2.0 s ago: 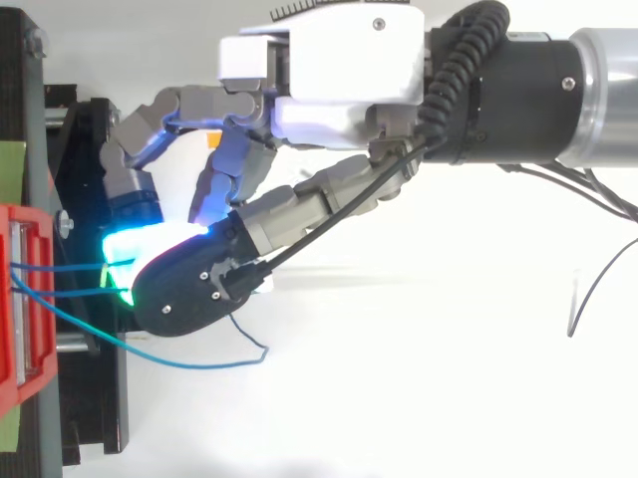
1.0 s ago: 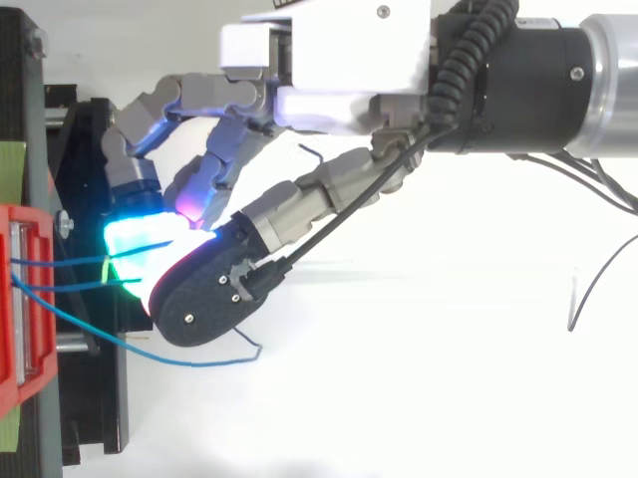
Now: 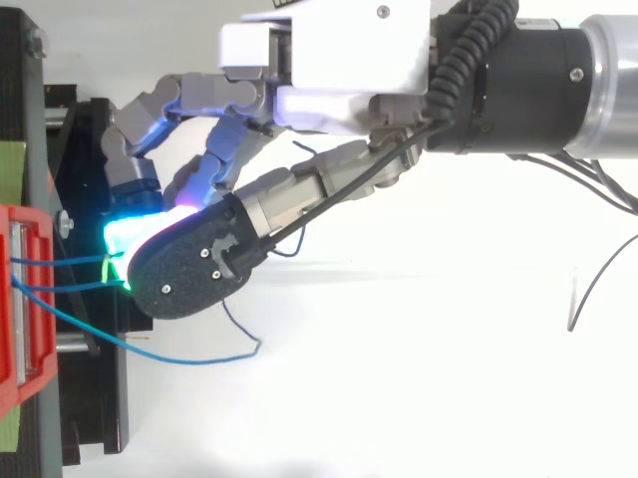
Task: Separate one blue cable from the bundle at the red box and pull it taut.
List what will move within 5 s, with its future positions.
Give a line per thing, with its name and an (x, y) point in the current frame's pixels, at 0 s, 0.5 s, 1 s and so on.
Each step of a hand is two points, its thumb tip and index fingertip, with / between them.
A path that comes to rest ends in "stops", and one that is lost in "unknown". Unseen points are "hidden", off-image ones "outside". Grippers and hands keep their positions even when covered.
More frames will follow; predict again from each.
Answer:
blue cable: (165, 245) (164, 244) (163, 245) (161, 244) (163, 234) (168, 228) (173, 221) (175, 240) (174, 275) (173, 295) (173, 300)
blue cable: (195, 271) (191, 268) (189, 269) (187, 265) (189, 258) (192, 269) (196, 280) (197, 299) (197, 321) (197, 338) (197, 343)
blue cable with kinked end: (158, 356) (157, 355) (157, 353) (156, 339) (161, 318) (168, 315) (176, 311) (176, 323) (170, 345) (166, 359) (165, 362)
robot hand with glowing fingertips: (133, 290)/(135, 294) (131, 288)/(136, 293) (137, 293)/(140, 294) (158, 285)/(157, 287) (194, 260)/(188, 267) (227, 244)/(219, 251) (260, 228)/(251, 235) (281, 256)/(266, 259) (294, 314)/(272, 310) (301, 347)/(277, 337) (301, 353)/(278, 341)

